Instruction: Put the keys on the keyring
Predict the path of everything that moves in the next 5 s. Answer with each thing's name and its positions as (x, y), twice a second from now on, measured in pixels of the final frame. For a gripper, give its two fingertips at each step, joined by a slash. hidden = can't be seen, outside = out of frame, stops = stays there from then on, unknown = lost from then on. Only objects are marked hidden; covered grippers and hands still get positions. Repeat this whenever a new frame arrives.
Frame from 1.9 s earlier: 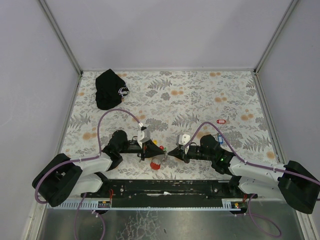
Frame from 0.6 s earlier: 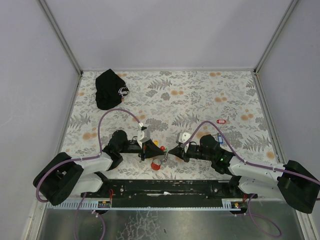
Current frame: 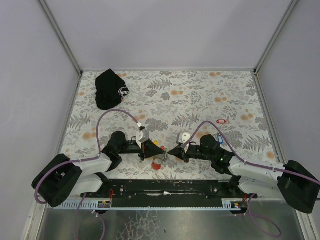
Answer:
robot's right gripper: (168, 152)/(168, 152) (168, 152)/(168, 152) (168, 153)/(168, 153) (168, 153)/(168, 153) (168, 153)/(168, 153) (168, 153)/(168, 153) (168, 152)/(168, 152) (168, 151)/(168, 151) (174, 147)/(174, 147) (184, 151)/(184, 151) (184, 142)/(184, 142)

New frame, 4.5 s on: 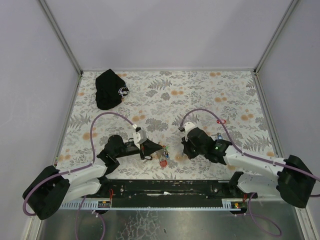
key with blue tag: hidden hidden (183, 146) (188, 152) (182, 150) (178, 145) (177, 144) (177, 145) (175, 146) (171, 149) (168, 153)
robot's right gripper: (185, 151)/(185, 151) (184, 142)/(184, 142) (184, 138)/(184, 138) (191, 150)/(191, 150) (185, 145)/(185, 145) (181, 141)/(181, 141) (181, 137)/(183, 135) (176, 144)/(177, 140) (169, 151)/(169, 147) stops

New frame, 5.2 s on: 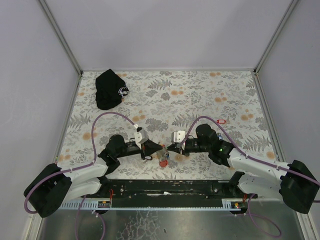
keyring with red handle and tagged keys: (162, 157) (162, 156) (161, 153) stops
robot's left gripper: (163, 147)/(163, 147) (160, 141)/(162, 145) (156, 140)/(158, 144) (154, 134)/(157, 137) (155, 139)/(158, 143) (159, 144)/(160, 148) (160, 144)/(161, 146) (158, 142)/(159, 145) (160, 144)/(161, 145) (161, 146)/(161, 146) (162, 143)/(162, 143)
robot's right gripper: (167, 149)/(167, 148) (167, 147)/(167, 147) (163, 143)/(163, 143) (162, 145)/(162, 145) (162, 144)/(162, 144) (162, 145)/(162, 145) (161, 145)/(161, 145) (162, 146)/(162, 146) (162, 147)/(162, 147) (162, 147)/(162, 147) (166, 146)/(166, 142)

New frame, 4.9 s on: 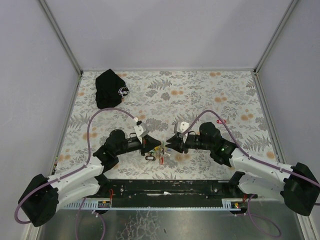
robot's left gripper: (162, 143)/(162, 143) (163, 144)/(163, 144) (163, 146)/(163, 146) (162, 145)/(162, 146) (153, 143)/(155, 145) (158, 142)/(159, 144) (159, 142)/(160, 144) (160, 144)/(160, 144) stops

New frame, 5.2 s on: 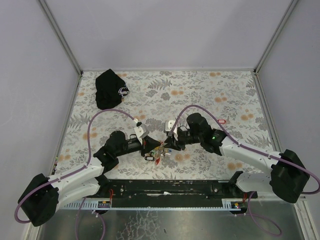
robot's right gripper: (164, 146)/(164, 142) (161, 141)/(162, 138) (163, 145)/(163, 143) (163, 144)/(163, 144) (164, 148)/(164, 148) (163, 145)/(163, 145) (162, 145)/(162, 145) (161, 148)/(161, 148) (161, 149)/(161, 149) (161, 150)/(161, 150) (165, 151)/(166, 146)

